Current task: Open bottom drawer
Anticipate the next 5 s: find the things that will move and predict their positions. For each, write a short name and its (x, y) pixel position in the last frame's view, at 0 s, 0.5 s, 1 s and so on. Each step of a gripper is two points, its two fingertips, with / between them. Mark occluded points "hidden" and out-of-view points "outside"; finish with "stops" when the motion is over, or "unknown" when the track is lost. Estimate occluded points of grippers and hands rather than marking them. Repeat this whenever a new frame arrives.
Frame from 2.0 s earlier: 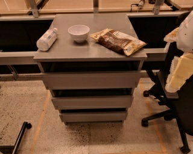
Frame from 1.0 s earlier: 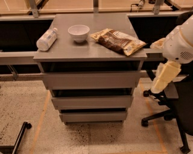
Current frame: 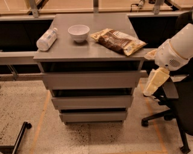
robot gripper: (145, 57)/(146, 94) (138, 64)/(139, 99) (133, 70)/(134, 104) (129, 76)/(130, 108) (128, 81)/(127, 112) (127, 82)/(125, 113) (126, 87)/(123, 117) (124, 91)/(119, 119) (122, 93)/(117, 119) (119, 95)/(115, 120) (119, 97)/(115, 121)

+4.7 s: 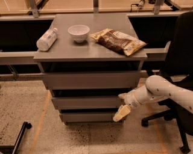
robot gripper: (119, 96)/(115, 120) (118, 98)/(115, 121) (118, 101)/(114, 123) (117, 103)/(113, 125) (114, 106)/(110, 126) (115, 108)/(111, 126) (115, 109)/(112, 126) (115, 109)/(112, 127) (114, 112)/(111, 130) stops

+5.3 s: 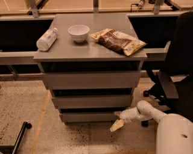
grey bottom drawer: (93, 115) (93, 115) (93, 115) (93, 115) (93, 115) (93, 115) (93, 116) (93, 118) (93, 121) (94, 127) (94, 129)
robot gripper: (115, 113)/(111, 130) (115, 119)/(111, 135) (116, 117)/(111, 133) (116, 113)/(111, 130) (116, 111)/(111, 128) (117, 109)/(110, 126) (116, 109)/(109, 124) (113, 114)/(110, 122) (111, 121)/(111, 124) (108, 129)/(109, 131) (108, 132)/(109, 134)

